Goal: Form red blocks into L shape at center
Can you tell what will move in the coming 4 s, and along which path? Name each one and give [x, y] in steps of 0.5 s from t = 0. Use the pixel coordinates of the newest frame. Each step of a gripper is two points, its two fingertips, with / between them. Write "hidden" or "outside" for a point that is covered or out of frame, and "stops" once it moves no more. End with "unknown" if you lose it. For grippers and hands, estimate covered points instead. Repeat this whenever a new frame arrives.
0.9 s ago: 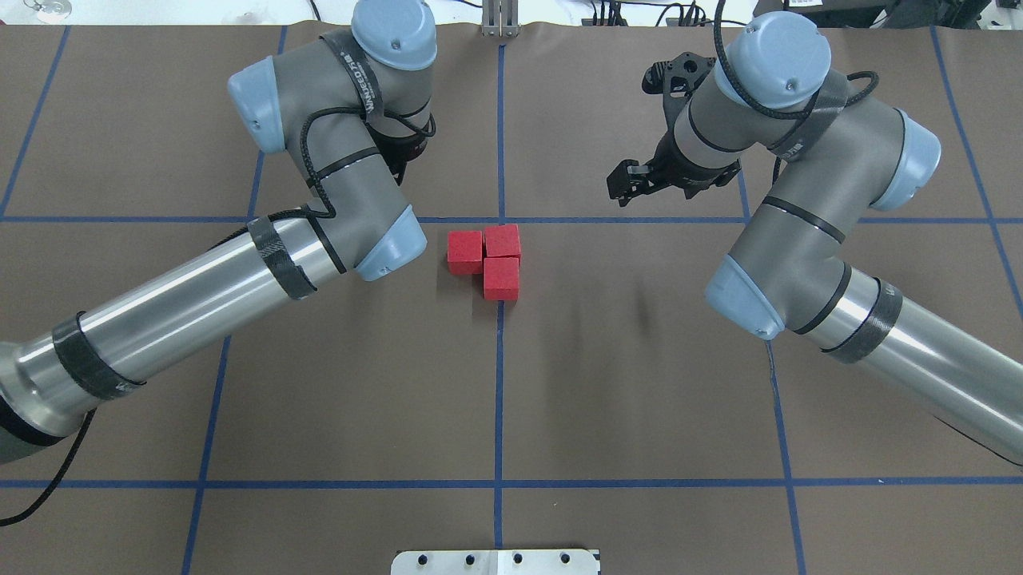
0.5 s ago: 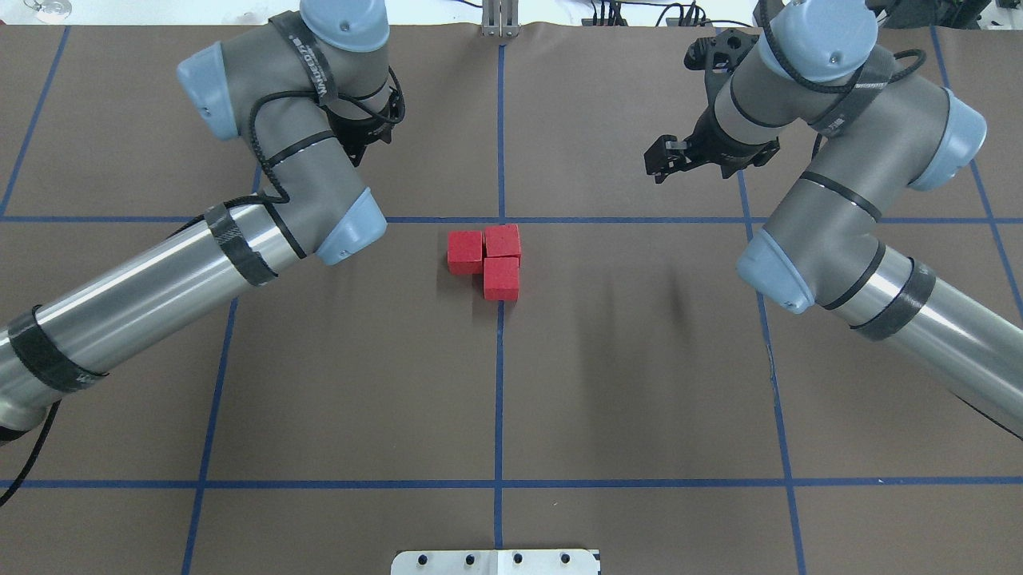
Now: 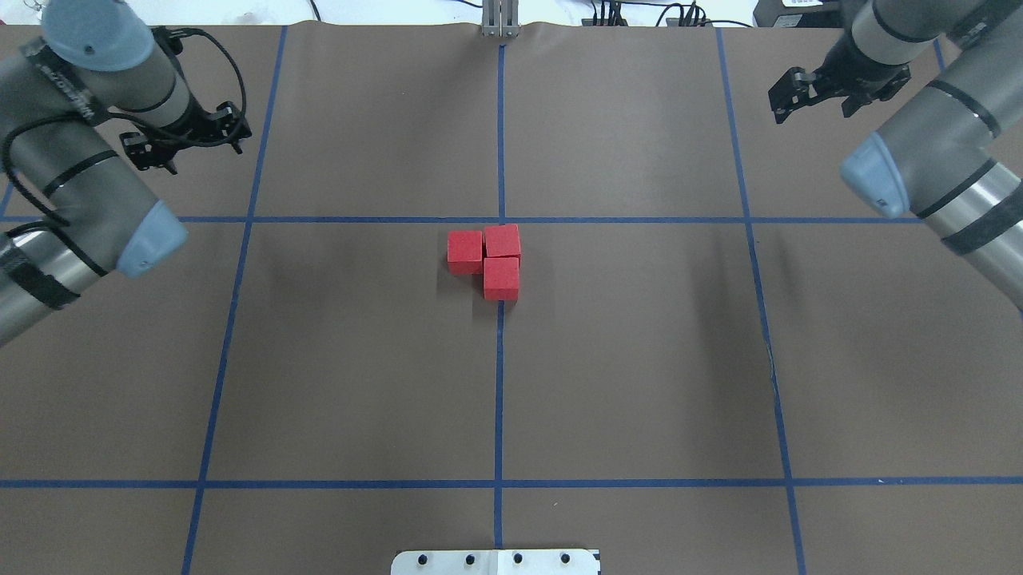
robot's left gripper: [180, 168]/[239, 149] outside/[68, 157] outside outside outside outside stops
robot's right gripper: [779, 118]/[842, 111] [919, 116]/[982, 106] [1008, 144]/outside outside outside outside outside outside outside

